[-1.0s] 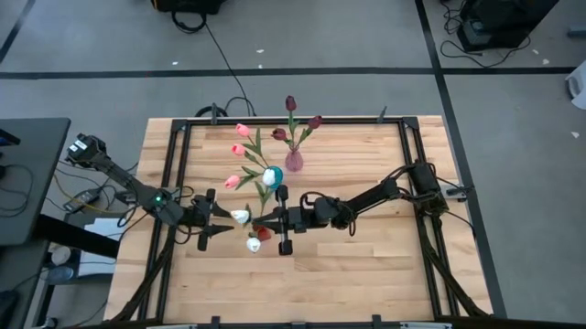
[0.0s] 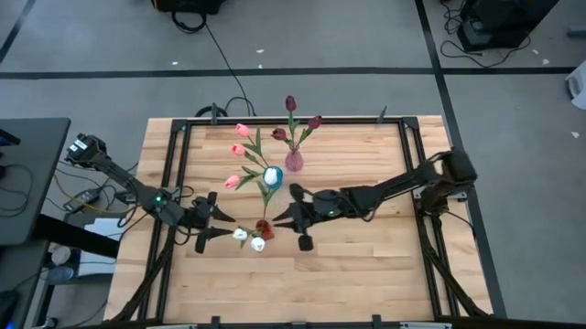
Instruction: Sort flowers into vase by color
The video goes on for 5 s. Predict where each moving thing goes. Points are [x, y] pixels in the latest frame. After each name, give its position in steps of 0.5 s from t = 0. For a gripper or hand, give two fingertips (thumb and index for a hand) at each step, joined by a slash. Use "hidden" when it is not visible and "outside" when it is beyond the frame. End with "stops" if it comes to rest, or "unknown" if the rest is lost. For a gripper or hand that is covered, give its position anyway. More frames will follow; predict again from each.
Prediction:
robot's left gripper: [235, 221]/[233, 232] [235, 214]/[234, 225] [235, 210]/[235, 220] [234, 208]/[235, 218] [233, 208]/[234, 218] [233, 207]/[234, 217] [223, 202]/[222, 211] [220, 220]/[216, 230] [216, 228]/[210, 237] [217, 230]/[211, 239] [227, 197]/[226, 206]
robot's right gripper: [272, 226]/[272, 221] [309, 200]/[309, 196] [340, 188]/[340, 184] [351, 188]/[351, 185] [359, 190]/[359, 186] [366, 185]/[366, 182] [369, 176]/[370, 172] stops

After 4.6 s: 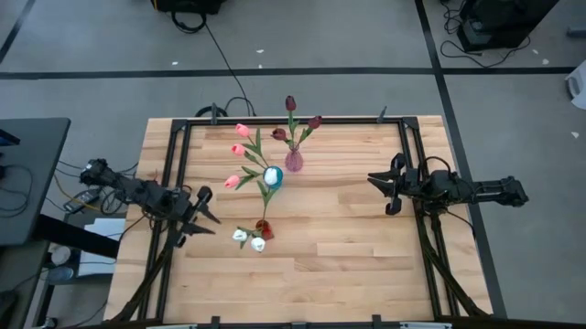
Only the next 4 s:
human hand: outside outside outside [1, 298]/[11, 292] [1, 301]/[10, 296] [1, 308]/[12, 302] stops
robot's left gripper: [220, 225]/[214, 235] [227, 195]/[226, 204] stops

